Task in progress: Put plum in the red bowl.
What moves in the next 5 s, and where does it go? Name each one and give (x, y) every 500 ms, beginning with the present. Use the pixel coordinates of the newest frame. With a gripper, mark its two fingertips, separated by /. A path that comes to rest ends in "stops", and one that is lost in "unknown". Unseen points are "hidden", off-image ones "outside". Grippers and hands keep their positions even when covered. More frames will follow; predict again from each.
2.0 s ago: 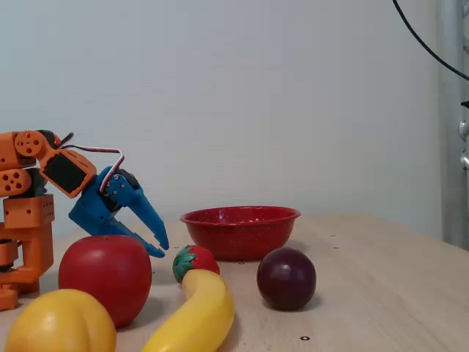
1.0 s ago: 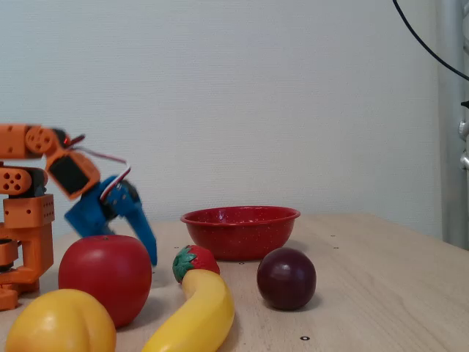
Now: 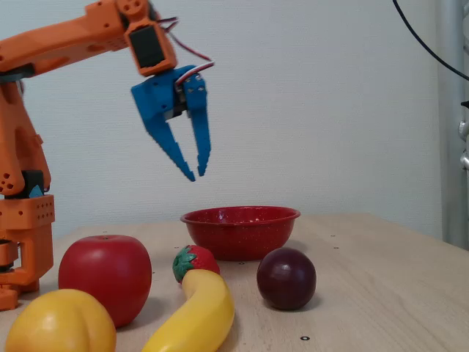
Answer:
blue gripper: (193, 180)/(202, 175) (215, 221)/(254, 201) (236, 262)/(307, 227) (255, 296)/(350, 249) (262, 303)/(358, 255) (261, 305)/(360, 259) (257, 306)/(361, 263) (255, 306)/(361, 265) (255, 306)/(357, 270) (255, 306)/(348, 280) (257, 305)/(335, 289)

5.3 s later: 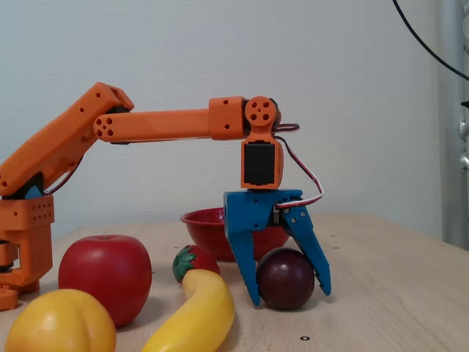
dark purple plum: (285, 279) (285, 279) (281, 278) (272, 227) (251, 140) (238, 117) (226, 158) (229, 205) (237, 224) (238, 228) (237, 230)
blue gripper: (257, 304)/(328, 295) (257, 304)/(327, 294) (252, 304)/(321, 295) (245, 253)/(314, 241) (232, 169)/(292, 143) (230, 145)/(271, 112) (220, 183)/(250, 155) (212, 212)/(245, 187) (222, 201)/(249, 181) (239, 175)/(250, 164) (230, 179)/(234, 172)

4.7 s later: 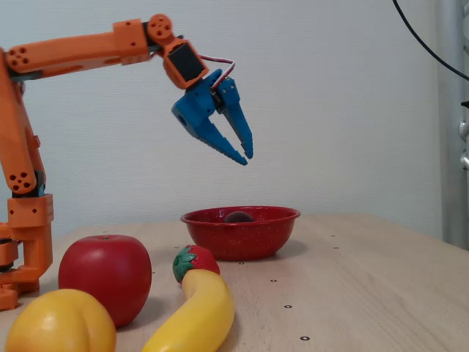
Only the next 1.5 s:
blue gripper: (245, 164)/(251, 158) (220, 189)/(224, 182) (199, 218)/(202, 210) (183, 233)/(186, 225)

